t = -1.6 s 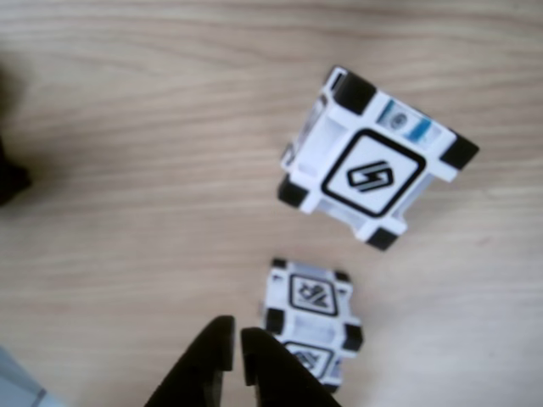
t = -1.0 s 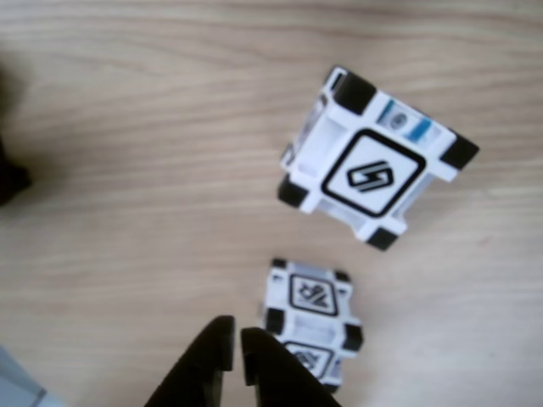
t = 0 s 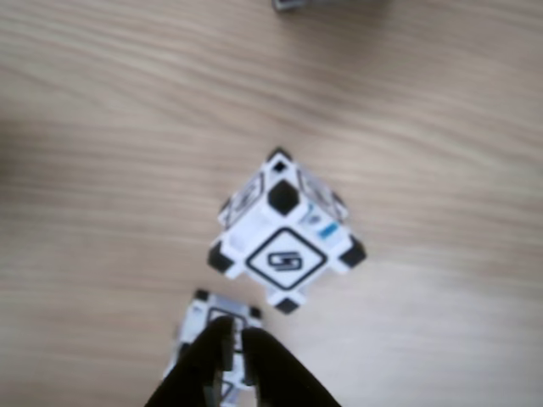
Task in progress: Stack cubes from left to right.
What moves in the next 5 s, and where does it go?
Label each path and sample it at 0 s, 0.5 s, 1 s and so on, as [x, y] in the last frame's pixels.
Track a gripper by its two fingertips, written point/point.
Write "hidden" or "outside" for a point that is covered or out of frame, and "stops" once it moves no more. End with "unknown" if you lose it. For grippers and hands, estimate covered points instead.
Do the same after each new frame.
white cube with black corners and diamond symbol: [318, 2] [226, 76] [173, 145] [255, 183] [261, 186] [260, 186] [260, 187] [392, 240] [390, 242] [371, 272] [352, 301]
white cube with black corners, paperclip symbol and blue marks: [284, 231] [178, 289] [109, 336] [170, 341] [173, 343] [174, 343] [176, 344] [245, 377] [237, 376] [210, 387] [182, 397]
black robot gripper: [229, 318]/[246, 330] [229, 318]/[246, 330] [229, 318]/[247, 329] [229, 318]/[272, 326] [229, 318]/[383, 321] [229, 318]/[456, 331] [229, 318]/[476, 336] [229, 318]/[476, 336] [229, 318]/[483, 337] stops

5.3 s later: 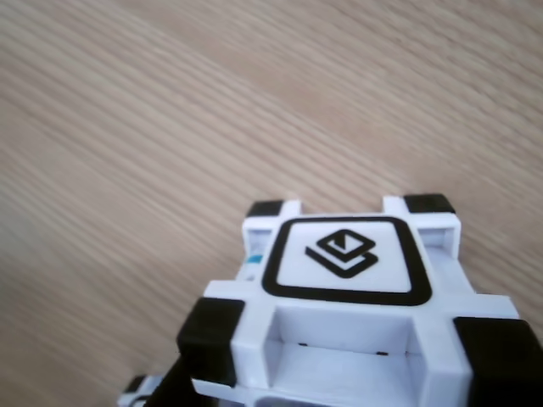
white cube with black corners and diamond symbol: [355, 318] [355, 313] [355, 310] [355, 310] [355, 310] [356, 310] [356, 310] [356, 310] [356, 310] [364, 318] [363, 327]
white cube with black corners, paperclip symbol and blue marks: [157, 402] [163, 398] [170, 360] [214, 281] [283, 207] [336, 124] [344, 39] [365, 6] [382, 1] [374, 2] [390, 2]
black robot gripper: [229, 318]/[477, 337] [229, 318]/[455, 331] [229, 318]/[446, 329] [229, 318]/[446, 329] [229, 318]/[446, 329] [229, 318]/[446, 329] [229, 318]/[446, 329] [229, 318]/[446, 329] [229, 318]/[446, 329] [228, 318]/[469, 334] [228, 318]/[510, 346]

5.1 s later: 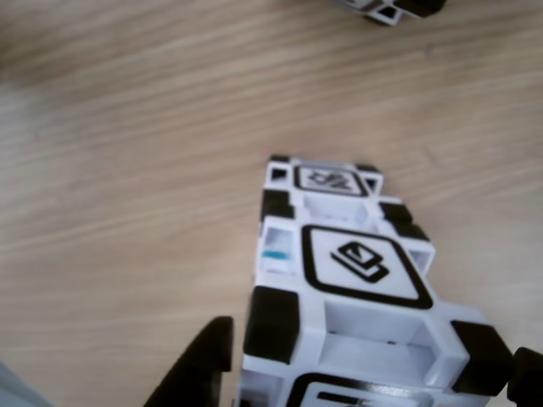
white cube with black corners and diamond symbol: [362, 329] [324, 353] [273, 391] hidden hidden hidden hidden hidden hidden hidden hidden
white cube with black corners, paperclip symbol and blue marks: [395, 3] [358, 25] [344, 142] [328, 197] [321, 229] [322, 260] [336, 266] [378, 302] [398, 324] [404, 333] [393, 283]
black robot gripper: [228, 318]/[519, 348] [229, 318]/[524, 350] [229, 318]/[525, 350] [229, 318]/[520, 348] [229, 318]/[514, 346] [229, 318]/[501, 343] [229, 318]/[481, 338] [229, 318]/[540, 357] [229, 318]/[541, 359] [229, 318]/[541, 359] [229, 318]/[532, 354]

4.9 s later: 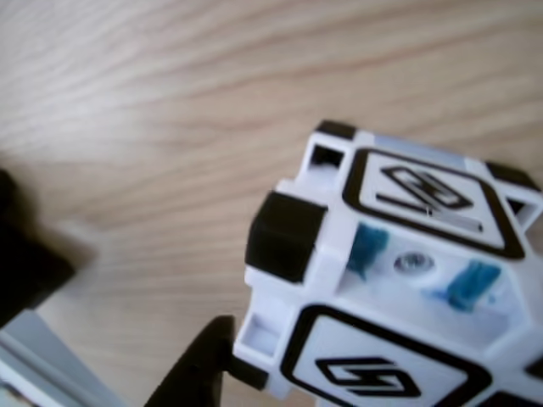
white cube with black corners and diamond symbol: hidden hidden hidden hidden hidden hidden hidden hidden hidden [329, 261] [343, 235]
white cube with black corners, paperclip symbol and blue marks: [395, 284] [388, 281] [390, 295] [364, 326] [346, 339] stops
black robot gripper: [229, 318]/[536, 355] [229, 318]/[516, 347] [228, 318]/[483, 338] [226, 318]/[447, 329] [226, 318]/[434, 326] stops

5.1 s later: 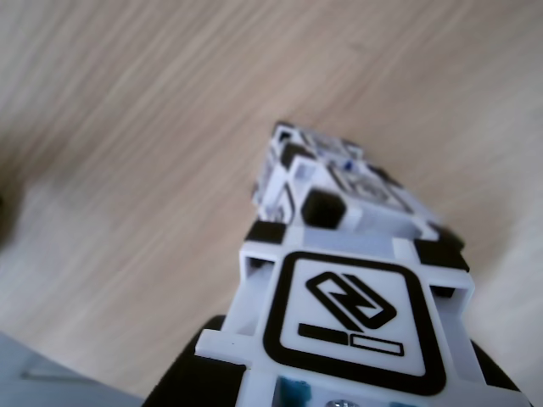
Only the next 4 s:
white cube with black corners and diamond symbol: [348, 226] [352, 207] [350, 210] [340, 233] [299, 311] [265, 374] stops
white cube with black corners, paperclip symbol and blue marks: [348, 339] [348, 339] [352, 335] [369, 340] [312, 375] hidden hidden hidden hidden
black robot gripper: [227, 318]/[436, 326] [227, 318]/[436, 326] [228, 318]/[451, 330] [229, 318]/[518, 349] [229, 318]/[504, 353] [229, 318]/[329, 321] [229, 318]/[247, 330] stops

